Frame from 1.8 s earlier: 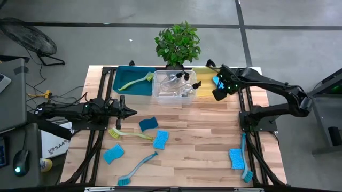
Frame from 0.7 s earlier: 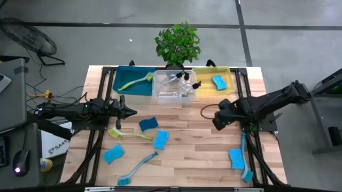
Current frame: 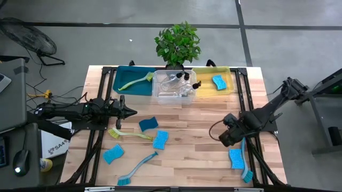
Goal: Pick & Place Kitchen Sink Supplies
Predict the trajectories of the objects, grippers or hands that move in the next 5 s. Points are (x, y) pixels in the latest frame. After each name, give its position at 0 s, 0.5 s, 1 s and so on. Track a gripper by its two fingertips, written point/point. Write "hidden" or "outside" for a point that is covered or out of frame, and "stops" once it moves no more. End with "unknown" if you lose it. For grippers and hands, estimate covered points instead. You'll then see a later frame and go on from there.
light blue sponge: (236, 158) (236, 158) (236, 158) (236, 158) (236, 158) (236, 157) hidden hidden hidden (223, 103) (222, 89)
robot's right gripper: (227, 136)/(232, 132) (234, 148)/(240, 145) (231, 155)/(237, 153) (231, 157)/(237, 154) (232, 156)/(235, 155) (232, 155)/(232, 155) (224, 148)/(224, 148) (220, 134)/(220, 134) (218, 118)/(218, 118) (219, 99)/(219, 99) (216, 81)/(216, 81)

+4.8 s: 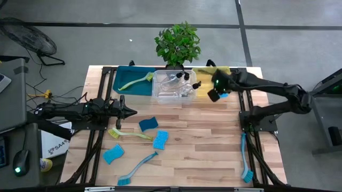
light blue sponge: (222, 91) (222, 87) (222, 83) stops
robot's right gripper: (217, 88)/(217, 88) (216, 77)/(216, 77) (219, 77)/(219, 77) (219, 80)/(219, 80) (218, 81)/(220, 80) (218, 81)/(222, 78) (222, 84)/(226, 82) (224, 111)/(228, 110) (218, 136)/(222, 135) (217, 149)/(222, 148) (229, 151)/(235, 150)

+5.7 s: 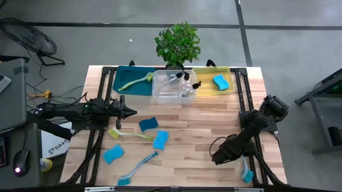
blue dish brush: (245, 159) (245, 159) (245, 159) (244, 159) (241, 156) (236, 151) (226, 142) (214, 135) (199, 131) (185, 125) (178, 120)
robot's right gripper: (239, 155)/(245, 154) (242, 158)/(248, 157) (241, 162)/(246, 161) (242, 161)/(246, 160) (243, 160)/(244, 160) (237, 153)/(238, 152) (223, 140)/(224, 139) (211, 132)/(212, 131) (196, 128)/(197, 127) (183, 125)/(184, 123) (177, 122)/(178, 121)

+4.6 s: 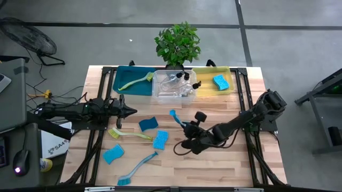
blue dish brush: (183, 124) (177, 119) (166, 116) (158, 110) (159, 109) (159, 107) (159, 106) (159, 107) (159, 107) (158, 107) (152, 101)
robot's left gripper: (137, 111)/(137, 111) (137, 109)/(137, 109) (134, 100)/(133, 108) (143, 97)/(143, 105) (159, 98)/(159, 107) (160, 102)/(158, 111) (164, 101)/(163, 110) (164, 103)/(163, 107) (164, 103)/(163, 106) (164, 103)/(163, 106) (157, 97)/(157, 100)
robot's right gripper: (182, 124)/(182, 122) (177, 122)/(178, 120) (165, 118)/(165, 117) (155, 113)/(156, 111) (156, 111)/(156, 110) (158, 109)/(159, 108) (157, 109)/(158, 107) (158, 109)/(158, 108) (158, 110)/(159, 108) (159, 112)/(162, 105) (171, 117)/(173, 109)

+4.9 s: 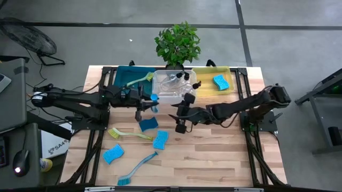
blue dish brush: (154, 104) (141, 90) (132, 79) (130, 76) (131, 77) (133, 78) (134, 81) stops
robot's left gripper: (159, 98)/(159, 102) (148, 85)/(149, 88) (139, 72)/(140, 74) (139, 67)/(141, 69) (142, 69)/(143, 71) (143, 71)/(144, 74) (142, 72)/(143, 75) (139, 72)/(142, 77) (134, 71)/(137, 75) (140, 83)/(141, 89) (135, 104)/(136, 110)
robot's right gripper: (169, 114)/(171, 106) (176, 126)/(178, 118) (185, 124)/(188, 116) (188, 121)/(191, 114) (188, 121)/(191, 113) (188, 120)/(192, 113) (188, 121)/(191, 114) (188, 122)/(192, 115) (189, 125)/(193, 117) (191, 127)/(195, 120) (191, 129)/(195, 121)

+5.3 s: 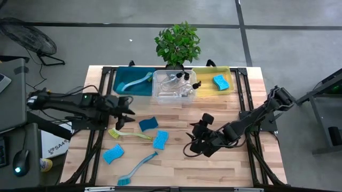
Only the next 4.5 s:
robot's left gripper: (135, 114)/(135, 119) (137, 122)/(137, 128) (143, 125)/(144, 132) (144, 126)/(144, 132) (144, 125)/(145, 132) stops
robot's right gripper: (186, 132)/(190, 124) (176, 138)/(178, 131) (172, 138)/(174, 130) (172, 137)/(170, 130) (172, 134)/(168, 128) (172, 135)/(167, 130) (170, 139)/(165, 136) (169, 139)/(164, 135) (167, 137)/(164, 135) (166, 135)/(166, 135)

